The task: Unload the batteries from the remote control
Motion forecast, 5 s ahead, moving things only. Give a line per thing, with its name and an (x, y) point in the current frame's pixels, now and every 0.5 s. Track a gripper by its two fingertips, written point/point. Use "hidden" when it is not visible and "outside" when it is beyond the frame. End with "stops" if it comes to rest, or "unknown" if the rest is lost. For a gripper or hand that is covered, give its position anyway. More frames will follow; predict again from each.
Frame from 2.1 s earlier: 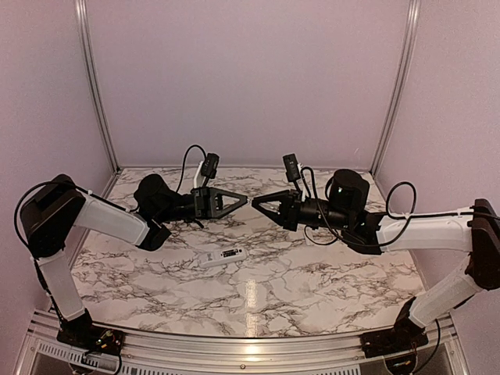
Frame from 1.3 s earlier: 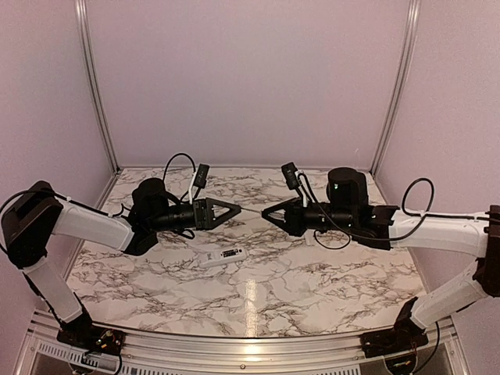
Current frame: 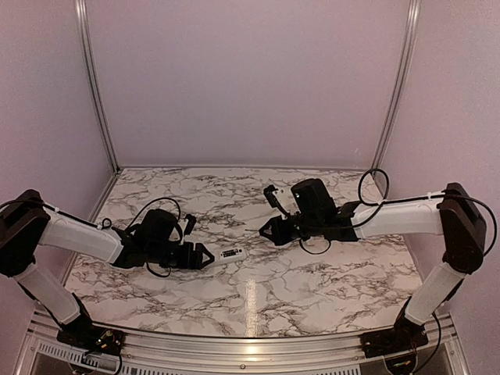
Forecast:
white remote control: (223, 257) (228, 256) (236, 257) stops
clear-handled screwdriver: (268, 231) (274, 230) (275, 232) (272, 242) (269, 249) (268, 250) (268, 249) (268, 249) (267, 249) (264, 248) (261, 248)
black battery: (229, 252) (235, 252) (243, 254) stops
black battery: (230, 255) (236, 255) (242, 257) stops
robot's left gripper: (196, 259)/(214, 259) (202, 260)/(219, 260) (213, 251)/(230, 252) (211, 247)/(228, 248) stops
robot's right gripper: (261, 232)/(263, 231) (265, 231)/(268, 230) (269, 231)/(271, 230) (266, 246)/(267, 245) (260, 255)/(262, 254) (260, 254)/(262, 252) (260, 252)/(262, 250) (261, 251)/(263, 249) (259, 253)/(261, 251) stops

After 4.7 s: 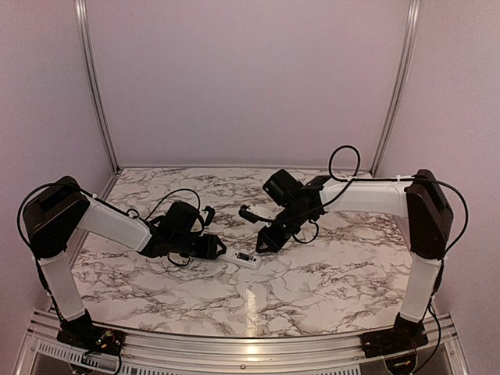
black battery: (245, 255) (245, 255) hidden hidden hidden hidden hidden (208, 234) (208, 234) (208, 234) hidden
black battery: (244, 258) (244, 258) hidden hidden hidden hidden hidden hidden (253, 255) stops
robot's left gripper: (214, 249)/(226, 250) (214, 249)/(226, 250) (214, 249)/(226, 250) (215, 249)/(226, 250) (215, 249)/(226, 250) (215, 249)/(226, 250) (215, 249)/(226, 250) (215, 249)/(229, 251) (214, 255)/(229, 256) (215, 253)/(230, 260) (224, 236)/(238, 254)
robot's right gripper: (257, 252)/(259, 250) (255, 254)/(257, 252) (254, 256)/(256, 254) (251, 260)/(254, 257) (251, 261)/(253, 258) (251, 260)/(253, 257) (251, 260)/(253, 257) (255, 258)/(258, 255) (266, 255)/(269, 253) (277, 246)/(279, 244) (285, 241)/(287, 239)

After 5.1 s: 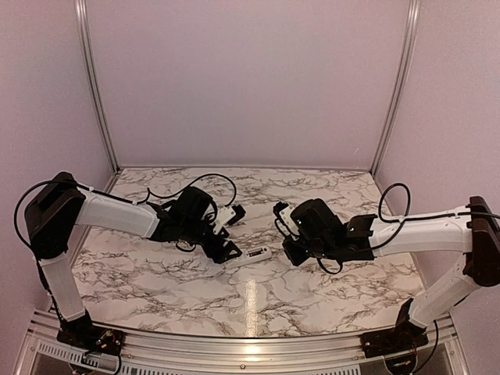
white remote control: (248, 257) (247, 256) (246, 253) (246, 250) (240, 246) (236, 246) (238, 248) (240, 253) (237, 241) (237, 243) (234, 255)
clear-handled screwdriver: hidden hidden hidden hidden hidden hidden hidden (298, 241) (286, 241) (276, 245) (269, 249)
black battery: (255, 254) (255, 253) (254, 250) (253, 247) hidden hidden (249, 248) (250, 254) (248, 239) (247, 243) (246, 258)
robot's left gripper: (228, 237)/(240, 255) (233, 253)/(241, 272) (235, 253)/(241, 266) (235, 248)/(240, 261) (231, 239)/(236, 252) (226, 235)/(229, 250) (232, 238)/(233, 254) (230, 244)/(231, 260) (230, 232)/(233, 248) (227, 236)/(229, 252) (230, 246)/(229, 262)
robot's right gripper: (286, 242)/(288, 240) (291, 239)/(294, 237) (291, 240)/(294, 238) (294, 237)/(297, 235) (295, 238)/(298, 236) (297, 237)/(300, 235) (301, 230)/(304, 228) (293, 239)/(296, 237) (280, 241)/(282, 239) (270, 245)/(272, 243) (263, 250)/(265, 248)

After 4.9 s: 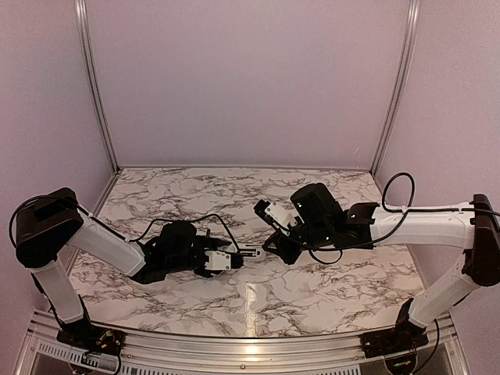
white remote control: (234, 252) (233, 264) stops
clear-handled screwdriver: (270, 247) (266, 257) (265, 260) (265, 261) (265, 262) (263, 262) stops
black battery: (246, 255) (245, 267) (246, 269) stops
robot's left gripper: (229, 244)/(230, 260) (229, 254)/(227, 270) stops
robot's right gripper: (264, 247)/(266, 245) (261, 259)/(262, 256) (259, 262)/(261, 259) (259, 264)/(261, 262) (259, 264)/(261, 262) (257, 264)/(259, 262) stops

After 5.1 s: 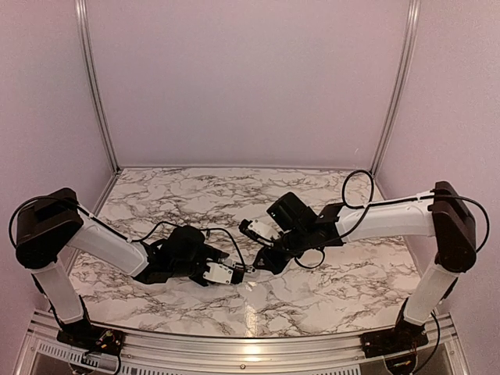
white remote control: (235, 267) (237, 267) (237, 267) (237, 267) (239, 265) (238, 254) (234, 237) (204, 224) hidden (184, 247) (184, 247)
clear-handled screwdriver: (261, 264) (264, 266) (264, 267) (264, 267) (271, 258) hidden hidden hidden hidden hidden hidden
black battery: (246, 271) (247, 272) (246, 288) (242, 307) (240, 316) stops
robot's left gripper: (228, 256)/(224, 271) (230, 257)/(226, 272) (231, 258)/(227, 273) (230, 258)/(227, 273) (232, 255)/(229, 271) (232, 253)/(230, 269) (219, 232)/(226, 247) (190, 227)/(203, 235) (177, 242)/(191, 246) (175, 254)/(189, 255) (169, 253)/(199, 256)
robot's right gripper: (255, 266)/(257, 264) (258, 267)/(260, 265) (259, 268)/(260, 266) (259, 268)/(261, 266) (265, 262)/(267, 260) (280, 237)/(283, 235) (304, 221)/(308, 220) (309, 222)/(312, 221) (298, 228)/(302, 227) (293, 231)/(297, 230) (291, 232)/(294, 231)

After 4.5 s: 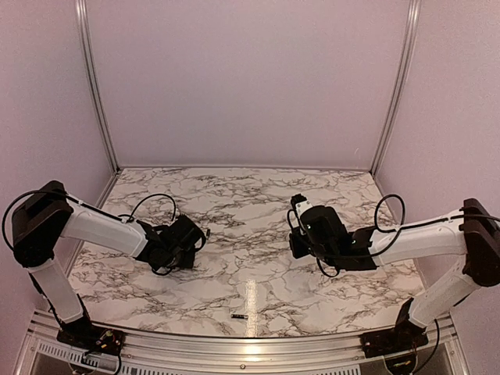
robot's left gripper: (175, 254)/(190, 255) (169, 253)/(199, 256) (167, 239)/(198, 241) (167, 233)/(197, 235) (168, 230)/(199, 232) (168, 231)/(199, 233) (168, 230)/(199, 233) (168, 229)/(198, 232) (152, 213)/(184, 213) (119, 192)/(150, 187) (101, 191)/(130, 185)
robot's right gripper: (293, 231)/(296, 230) (290, 232)/(293, 231) (282, 238)/(285, 237) (280, 235)/(283, 234) (282, 237)/(285, 237) (281, 240)/(284, 239) (280, 246)/(286, 245) (274, 244)/(292, 239) (272, 220)/(300, 212) (319, 177)/(348, 178) (328, 179)/(356, 182)

